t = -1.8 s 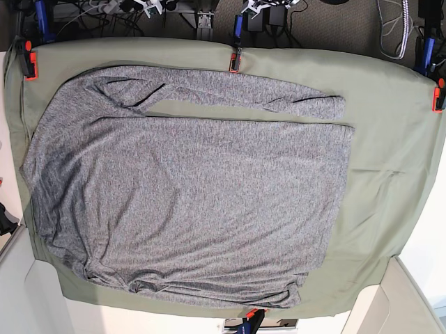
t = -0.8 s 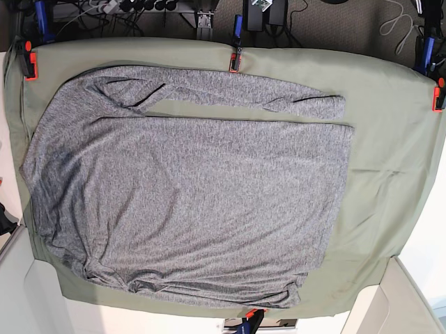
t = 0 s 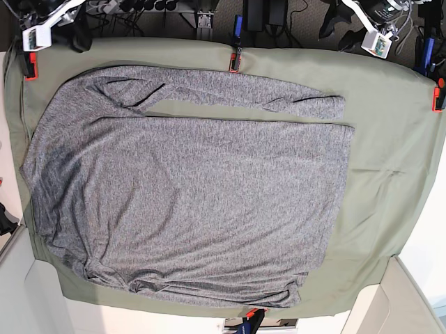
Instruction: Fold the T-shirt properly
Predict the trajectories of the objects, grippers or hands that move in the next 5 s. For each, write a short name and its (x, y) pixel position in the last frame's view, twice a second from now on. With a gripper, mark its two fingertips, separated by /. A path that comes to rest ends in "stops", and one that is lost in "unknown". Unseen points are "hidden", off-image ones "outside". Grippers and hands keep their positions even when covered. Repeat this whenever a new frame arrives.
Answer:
grey long-sleeved T-shirt: (185, 189) (185, 189) (185, 189) (185, 189) (185, 189) (185, 189) (185, 190) (184, 192) (184, 194) (183, 200) (183, 208)
robot's left gripper: (336, 47)/(317, 35) (358, 66)/(332, 50) (362, 84)/(336, 71) (360, 95)/(335, 83) (340, 101)/(316, 88) (332, 114)/(307, 102) (330, 112)/(310, 102) (322, 107)/(320, 106) (319, 97)/(317, 95) (345, 112)/(343, 111) (354, 148)/(352, 147)
robot's right gripper: (81, 44)/(77, 45) (50, 99)/(28, 98) (44, 118)/(23, 114) (46, 116)/(26, 111) (46, 116)/(26, 111) (47, 116)/(27, 111) (68, 113)/(46, 112) (55, 114)/(43, 112) (42, 114)/(41, 114) (40, 123)/(39, 123) (36, 158)/(36, 158)

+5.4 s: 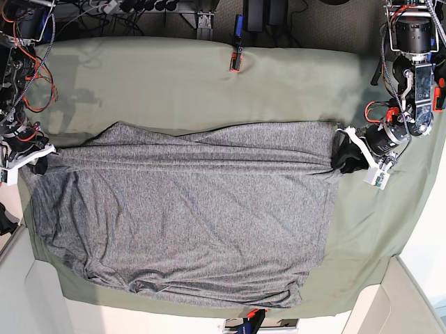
grey long-sleeved T-shirt: (183, 214) (183, 214) (184, 214) (183, 217) (181, 223) (181, 229) (181, 232) stops
robot's left gripper: (341, 169)/(332, 165) (342, 145)/(328, 137) (333, 132)/(321, 125) (359, 151)/(358, 150) (361, 184)/(360, 183) (344, 210)/(343, 209) (342, 213)/(341, 212) (345, 214)/(340, 212) (363, 215)/(351, 212) (361, 161)/(350, 159) (341, 161)/(329, 159)
robot's right gripper: (38, 173)/(37, 173) (40, 170)/(39, 170) (42, 171)/(42, 171) (40, 175)/(40, 175) (37, 183)/(37, 183) (35, 185)/(35, 185) (41, 202)/(40, 202) (49, 205)/(42, 202) (34, 224)/(20, 216) (31, 162)/(20, 152) (37, 177)/(27, 164)

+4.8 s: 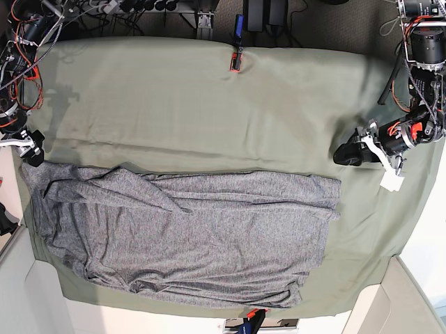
grey long-sleeved T-shirt: (181, 233) (181, 233) (181, 233) (180, 233) (180, 234) (181, 234) (182, 234) (182, 234) (186, 234) (195, 230) (203, 226)
robot's left gripper: (345, 159)/(334, 157) (338, 181)/(326, 181) (328, 195)/(316, 197) (322, 193)/(317, 193) (321, 194)/(320, 194) (320, 199)/(319, 199) (320, 200)/(319, 200) (330, 198)/(329, 199) (344, 195)/(343, 195) (374, 199)/(373, 199) (382, 181)/(381, 181)
robot's right gripper: (36, 167)/(26, 155) (38, 185)/(29, 172) (37, 185)/(27, 172) (40, 186)/(30, 173) (36, 177)/(36, 177) (43, 177)/(43, 176) (44, 178)/(43, 177) (44, 178)/(44, 178) (46, 178)/(46, 178) (43, 175)/(42, 175) (37, 145)/(37, 144)

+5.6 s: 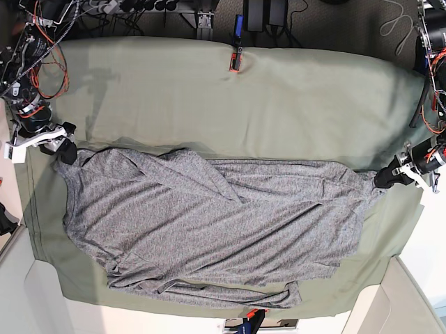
grey long-sleeved T-shirt: (213, 221) (213, 221) (214, 221) (215, 222) (222, 198) (216, 172) (214, 163) (215, 161) stops
robot's left gripper: (377, 181)/(376, 181) (377, 181)/(376, 181) (377, 181)/(376, 181) (393, 187)/(392, 188) (412, 154)/(412, 154) (407, 121)/(406, 121) (404, 115)/(404, 115) (408, 113)/(402, 113) (411, 121)/(401, 119) (421, 185)/(409, 180) (390, 202)/(377, 194)
robot's right gripper: (67, 164)/(50, 156) (77, 170)/(60, 159) (78, 172)/(76, 171) (69, 181)/(68, 180) (48, 149)/(47, 149) (39, 112)/(38, 111) (41, 100)/(40, 100) (43, 101)/(32, 99) (37, 124)/(26, 121) (28, 188)/(16, 184) (63, 214)/(51, 209)

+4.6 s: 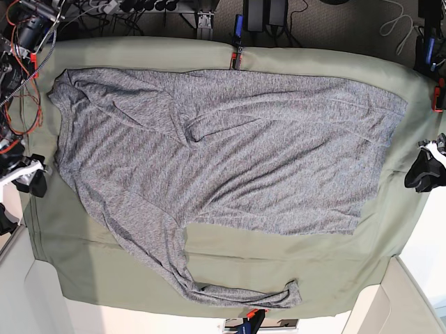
robot's left gripper: (416, 187)/(404, 183) (389, 206)/(376, 200) (363, 224)/(351, 222) (356, 228)/(343, 227) (360, 214)/(345, 213) (345, 215)/(334, 214) (341, 217)/(339, 217) (347, 235)/(345, 234) (355, 236)/(350, 235) (354, 235)/(352, 235) (373, 220)/(371, 219)
robot's right gripper: (39, 195)/(27, 191) (71, 208)/(59, 204) (84, 201)/(67, 196) (84, 201)/(67, 195) (85, 201)/(68, 195) (85, 200)/(68, 194) (79, 198)/(77, 197) (79, 206)/(78, 206) (80, 185)/(80, 185) (79, 192)/(78, 192) (65, 181)/(64, 181)

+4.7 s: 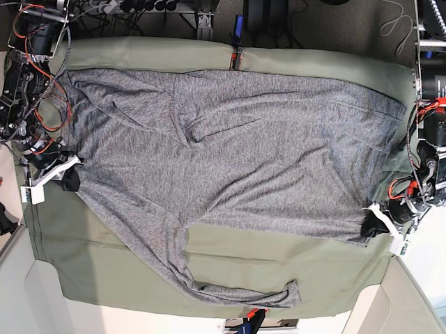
grey long-sleeved T-shirt: (217, 160) (217, 145) (216, 135) (215, 135) (214, 135) (215, 135) (216, 134) stops
robot's left gripper: (361, 233)/(360, 233) (376, 203)/(374, 203) (382, 174)/(380, 173) (370, 165)/(357, 159) (368, 182)/(355, 173) (366, 182)/(353, 173) (366, 182)/(353, 173) (365, 183)/(352, 175) (365, 183)/(352, 175) (331, 226)/(317, 216) (285, 218)/(270, 211)
robot's right gripper: (74, 191)/(73, 191) (61, 168)/(61, 168) (56, 148)/(55, 148) (59, 183)/(43, 180) (114, 237)/(96, 234) (150, 217)/(133, 216) (156, 214)/(155, 214) (186, 180)/(185, 180) (182, 158)/(162, 165) (99, 188)/(79, 186) (67, 183)/(66, 183)

